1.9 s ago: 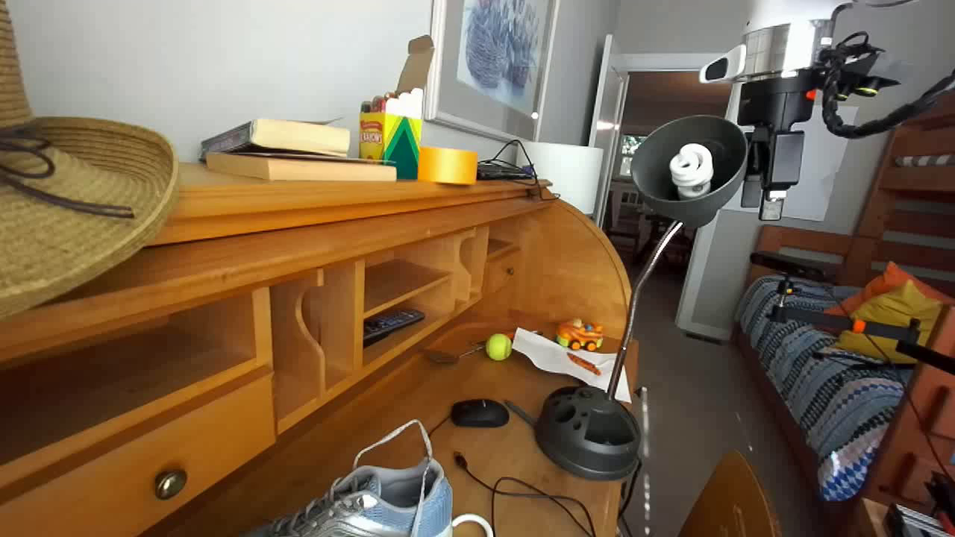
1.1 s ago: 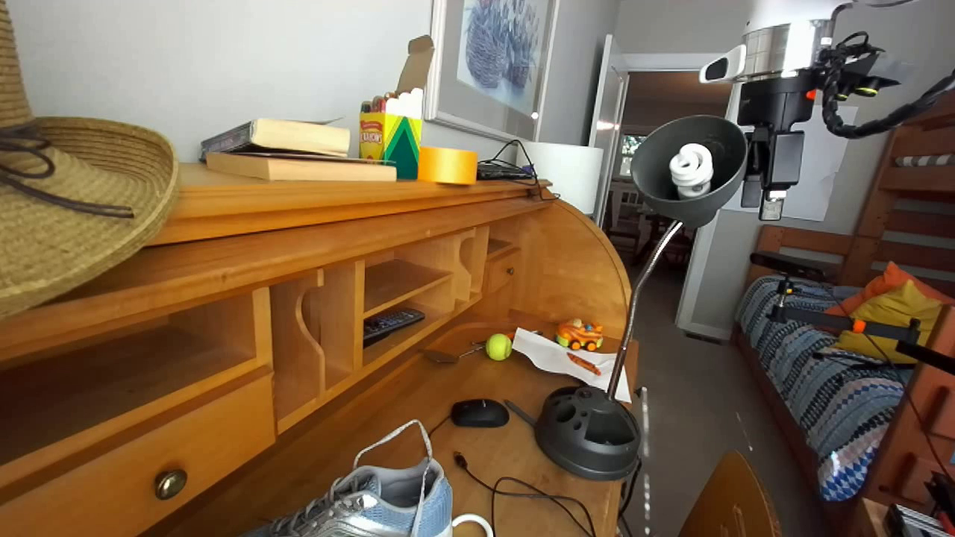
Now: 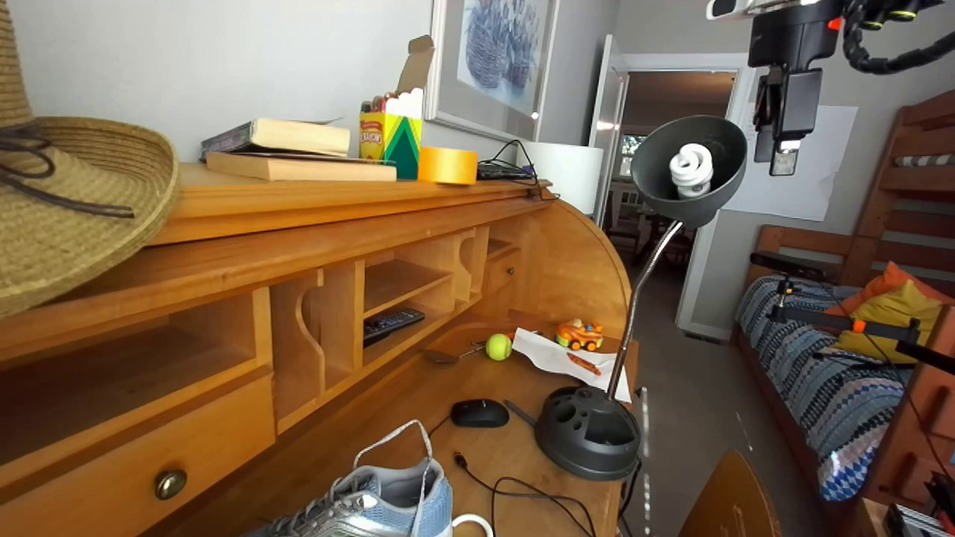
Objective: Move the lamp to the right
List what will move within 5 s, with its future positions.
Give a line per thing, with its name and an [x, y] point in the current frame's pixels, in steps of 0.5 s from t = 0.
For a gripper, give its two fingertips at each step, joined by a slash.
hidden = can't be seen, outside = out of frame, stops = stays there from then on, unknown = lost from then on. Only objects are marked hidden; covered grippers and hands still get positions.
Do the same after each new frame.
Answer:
gripper: [764, 162]/[780, 175] [759, 131]/[773, 144] [747, 111]/[738, 122] [733, 113]/[714, 137] [731, 98]/[704, 135] [727, 91]/[698, 126] [724, 106]/[705, 129] [720, 113]/[705, 134] [711, 129]/[703, 140] [703, 130]/[701, 133] [689, 127]/[688, 130]

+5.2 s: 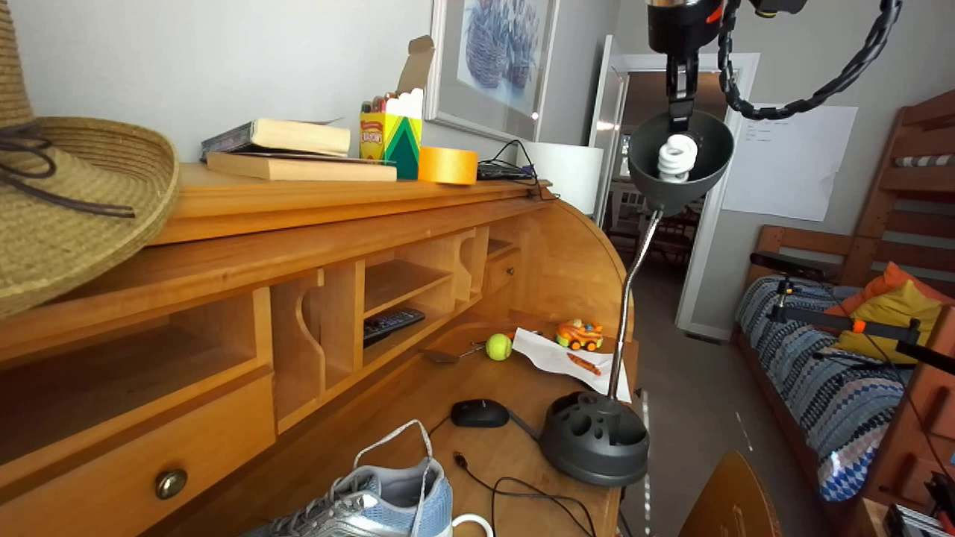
black gooseneck desk lamp: [636, 297] [635, 286] [625, 264] [602, 265] [579, 265] [559, 265] [576, 265] [606, 265] [618, 261] [605, 253] [589, 260]
gripper: [680, 125]/[680, 128] [659, 120]/[659, 122] [646, 106]/[646, 109] [629, 114]/[629, 116] [613, 113]/[613, 116] [609, 119]/[609, 121] [622, 105]/[622, 107] [634, 107]/[635, 109] [629, 101]/[630, 103] [623, 99]/[624, 102] [618, 112]/[619, 114]

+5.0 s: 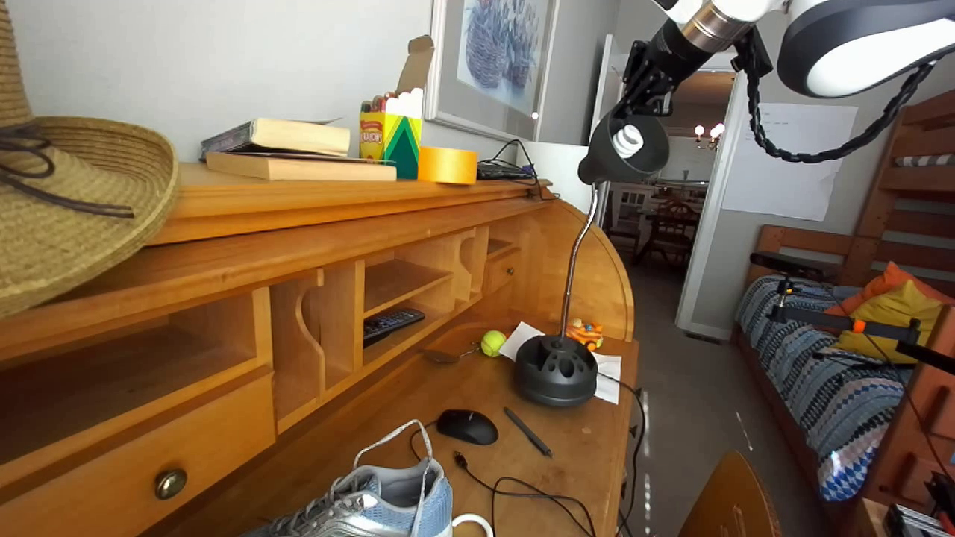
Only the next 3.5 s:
black gooseneck desk lamp: [589, 260] [577, 265] [565, 269] [559, 271] stops
gripper: [618, 112]/[619, 114] [613, 120]/[613, 123] [601, 130]/[602, 132] [599, 133]/[600, 135] [598, 123]/[601, 143] [595, 109]/[603, 153] [608, 93]/[616, 132] [676, 52]/[670, 84]

